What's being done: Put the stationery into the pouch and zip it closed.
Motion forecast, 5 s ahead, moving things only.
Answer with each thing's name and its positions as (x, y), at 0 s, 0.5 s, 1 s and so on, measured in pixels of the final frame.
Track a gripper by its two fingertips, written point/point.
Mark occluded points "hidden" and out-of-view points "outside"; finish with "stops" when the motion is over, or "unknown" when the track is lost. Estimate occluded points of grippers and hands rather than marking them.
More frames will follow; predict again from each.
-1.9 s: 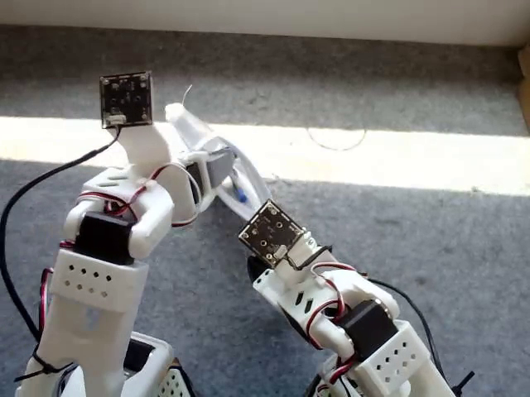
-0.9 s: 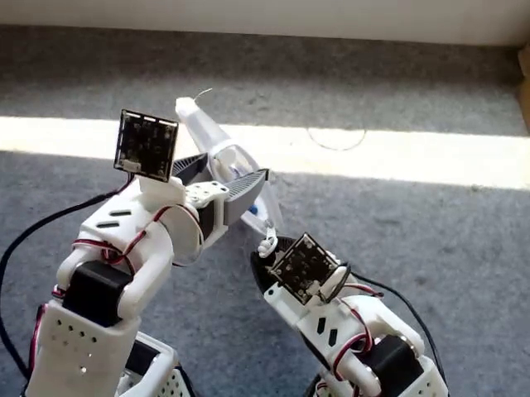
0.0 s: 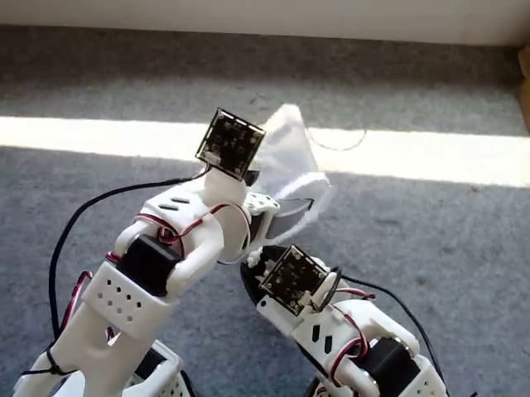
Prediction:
translucent mesh zipper pouch: (283, 172) (292, 206) (299, 193) (304, 189) (310, 184) (314, 191) (311, 210) (311, 216) (306, 223) (305, 222) (302, 218)
left gripper: (258, 172)/(314, 200) (243, 168)/(297, 193) (215, 171)/(272, 199) (223, 186)/(275, 220) (230, 200)/(277, 240) (231, 217)/(277, 263) (247, 228)/(285, 269) (258, 230)/(287, 268) (270, 237)/(295, 279) (274, 237)/(289, 266) (275, 237)/(285, 258)
right gripper: (242, 263)/(260, 246) (243, 264)/(260, 246) (270, 241)/(287, 227) (282, 235)/(300, 223) (293, 230)/(313, 219) (298, 236)/(319, 224) (292, 259)/(314, 243) (291, 266)/(314, 250) (280, 280)/(299, 260) (282, 276)/(302, 257) (296, 256)/(316, 242)

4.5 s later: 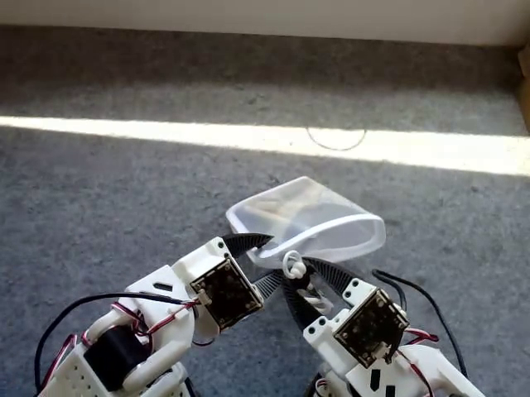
left gripper: (274, 237)/(289, 266) (275, 237)/(285, 258) (277, 237)/(282, 250) stops
right gripper: (282, 276)/(302, 257) (296, 256)/(316, 242) (310, 238)/(330, 227) (325, 223)/(347, 213) (343, 211)/(365, 202) (357, 205)/(380, 198) (369, 201)/(392, 195) (379, 196)/(402, 193) (382, 194)/(405, 191) (392, 192)/(415, 190) (392, 191)/(416, 190)

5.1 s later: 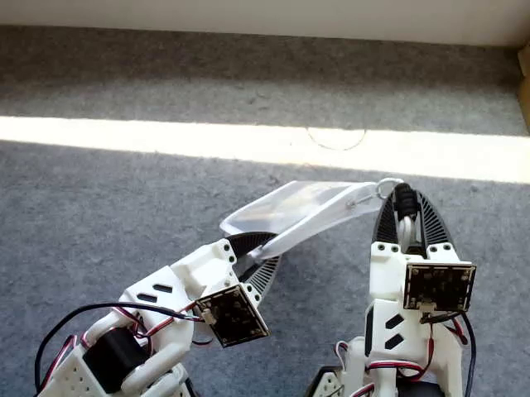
translucent mesh zipper pouch: (300, 213) (300, 213) (301, 213) (303, 214) (299, 214) (290, 210) (259, 185) (242, 186) (229, 195) (224, 241) (224, 261)
left gripper: (278, 235)/(282, 247) (279, 236)/(283, 247) (281, 236)/(284, 247) (282, 236)/(285, 247) (277, 231)/(281, 242) (264, 223)/(269, 235) (230, 203)/(237, 213) (220, 199)/(239, 213) (218, 199)/(252, 219) (210, 200)/(255, 223) (206, 199)/(247, 217)
right gripper: (393, 191)/(417, 189) (400, 190)/(424, 190) (407, 186)/(431, 187) (411, 183)/(436, 183) (412, 177)/(437, 178) (410, 171)/(439, 174) (383, 186)/(443, 185) (375, 191)/(444, 188) (375, 191)/(445, 188) (374, 191)/(446, 188) (376, 187)/(438, 182)

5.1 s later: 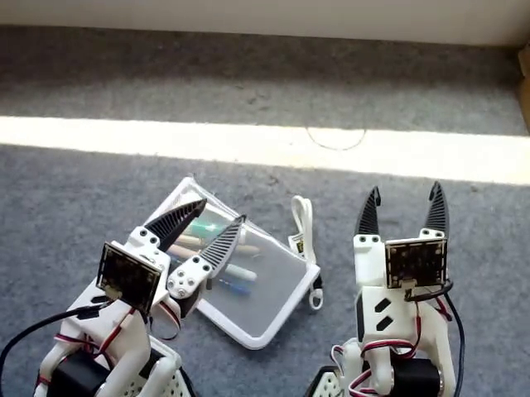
left gripper: (206, 198)/(246, 215) (204, 184)/(204, 189) (175, 195)/(179, 199) (162, 210)/(168, 214) (158, 227)/(164, 230) (154, 245)/(161, 247) (135, 258)/(142, 260) (134, 263)/(141, 264) (142, 265)/(150, 266) stops
right gripper: (377, 186)/(436, 181) (383, 175)/(417, 170) (366, 203)/(385, 200) (356, 227)/(368, 225) (351, 249)/(362, 247) (346, 271)/(356, 269) (360, 274)/(370, 274) (352, 270)/(362, 271) (333, 271)/(343, 271) (332, 275)/(342, 275) (331, 276)/(341, 276)

